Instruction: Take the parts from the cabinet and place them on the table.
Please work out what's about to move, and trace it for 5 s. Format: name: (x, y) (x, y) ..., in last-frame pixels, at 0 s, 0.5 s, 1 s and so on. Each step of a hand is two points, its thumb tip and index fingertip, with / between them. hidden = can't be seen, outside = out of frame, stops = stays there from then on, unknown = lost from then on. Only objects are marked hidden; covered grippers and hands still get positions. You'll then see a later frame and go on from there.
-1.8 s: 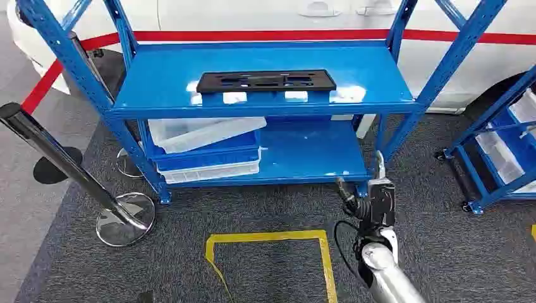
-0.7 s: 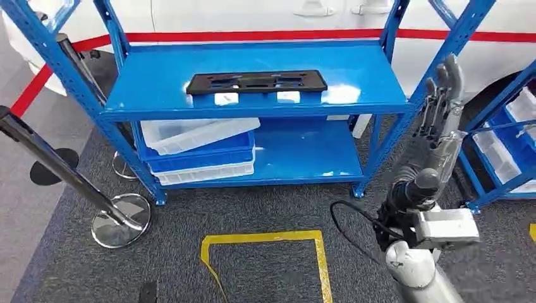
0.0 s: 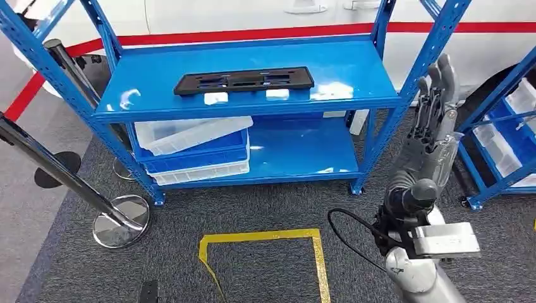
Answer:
black license plate holder: (245, 81) (255, 80) (251, 87) (247, 93) (243, 104) (236, 120) (229, 133) (228, 138) (223, 139) stops
right robot hand: (425, 186)/(445, 55) (420, 191)/(436, 58) (409, 191)/(423, 61) (399, 192)/(410, 63) (394, 191)/(403, 64) (389, 190)/(399, 65) (381, 190)/(389, 70) (366, 192)/(370, 72) (302, 186)/(314, 70) (225, 161)/(238, 65) (198, 157)/(193, 74)
left robot hand: outside outside outside outside outside outside outside outside (158, 287)/(167, 269) (165, 280)/(175, 262) (172, 278)/(182, 261)

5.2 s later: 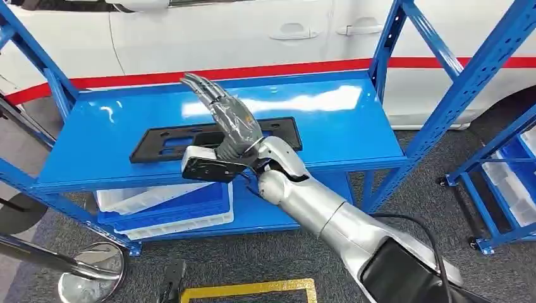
black license plate holder: (218, 140) (221, 140) (222, 141) (223, 143) (212, 154) (215, 176) (198, 188) (210, 182) (196, 172) (209, 172) (206, 170)
right robot hand: (193, 161)/(182, 80) (193, 171)/(178, 105) (195, 175)/(180, 114) (197, 177)/(183, 119) (197, 178)/(183, 124) (197, 179)/(184, 127) (198, 179)/(185, 128) (201, 180)/(187, 129) (191, 177)/(178, 126) (159, 177)/(151, 122) (163, 199)/(145, 139)

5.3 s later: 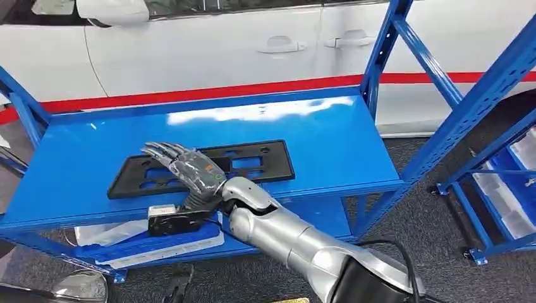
black license plate holder: (204, 169) (198, 168) (204, 167) (198, 168) (204, 167) (209, 167) (204, 165) (220, 161) (221, 158) (189, 152) (165, 134)
right robot hand: (166, 212)/(142, 150) (179, 221)/(148, 168) (197, 213)/(162, 170) (202, 208)/(169, 167) (219, 196)/(191, 159) (239, 183)/(216, 150) (261, 170)/(246, 145) (274, 163)/(262, 149) (274, 162)/(263, 148) (263, 148)/(250, 130) (258, 131)/(248, 107)
left robot hand: (182, 282)/(193, 266) (178, 298)/(188, 286) (178, 297)/(189, 285) outside outside outside outside outside outside outside outside

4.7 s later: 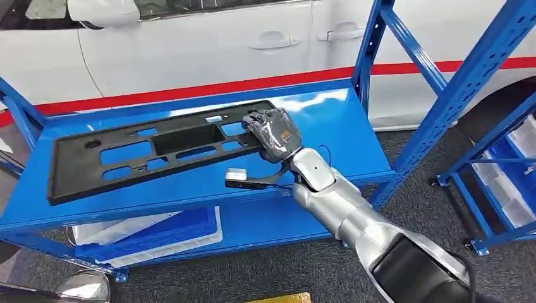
black license plate holder: (173, 149) (159, 124) (188, 94) (181, 113) (174, 132) (182, 129) (188, 131) (189, 134) (193, 136) (186, 141) (182, 145)
right robot hand: (258, 141)/(245, 121) (259, 125)/(250, 97) (270, 120)/(255, 92) (270, 128)/(256, 102) (270, 137)/(257, 112) (272, 137)/(258, 112) (275, 140)/(261, 115) (275, 142)/(261, 118) (276, 144)/(263, 121) (271, 147)/(257, 125) (268, 153)/(254, 130)

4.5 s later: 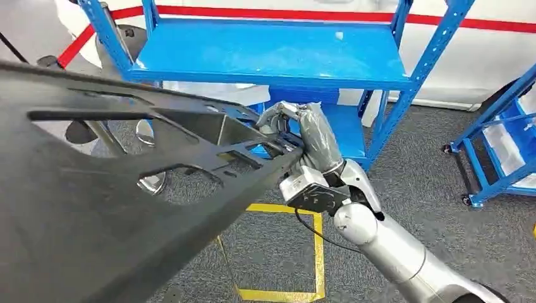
black license plate holder: (186, 141) (182, 145) (178, 150) (183, 154) (191, 158) (194, 163) (193, 167) (199, 167) (203, 156) stops
right robot hand: (271, 147)/(257, 125) (268, 153)/(254, 130) (265, 158)/(251, 136) (269, 161)/(255, 140) (275, 165)/(261, 144) (277, 169)/(263, 149) (276, 172)/(262, 153) (282, 173)/(268, 153) (279, 171)/(264, 151) (276, 172)/(261, 152) (274, 174)/(259, 153)
human hand on the left: outside outside outside outside outside outside outside outside (2, 36)/(9, 43) (61, 22)/(72, 27) (120, 7)/(136, 12)

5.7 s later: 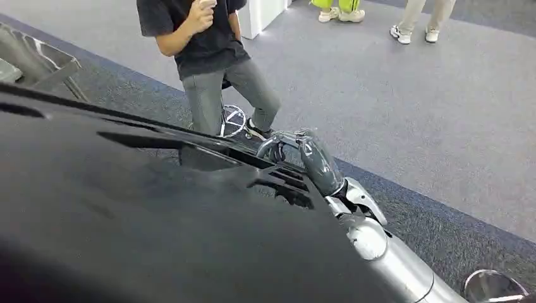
black license plate holder: (204, 163) (206, 163) (201, 177) (202, 180) (204, 182) (206, 178) (205, 164) (189, 198) (192, 194) (190, 200) (191, 206)
right robot hand: (273, 175)/(258, 155) (273, 175)/(257, 155) (274, 179)/(258, 160) (279, 187)/(263, 166) (285, 194)/(269, 172) (286, 202)/(271, 180) (273, 209)/(258, 188) (266, 209)/(249, 186) (275, 213)/(259, 193) stops
left robot hand: outside outside outside outside outside outside (218, 226)/(209, 219) (214, 259)/(206, 252) outside outside outside
human hand on the left: (200, 0)/(214, 4) (264, 0)/(277, 3) (301, 0)/(316, 3) (366, 11)/(374, 17) (431, 23)/(432, 32) (483, 32)/(478, 44) outside outside outside outside outside
human hand on the right: outside outside (340, 87)/(343, 93) (386, 110)/(388, 116) (433, 132)/(433, 140) (470, 151)/(469, 158) outside outside outside outside outside

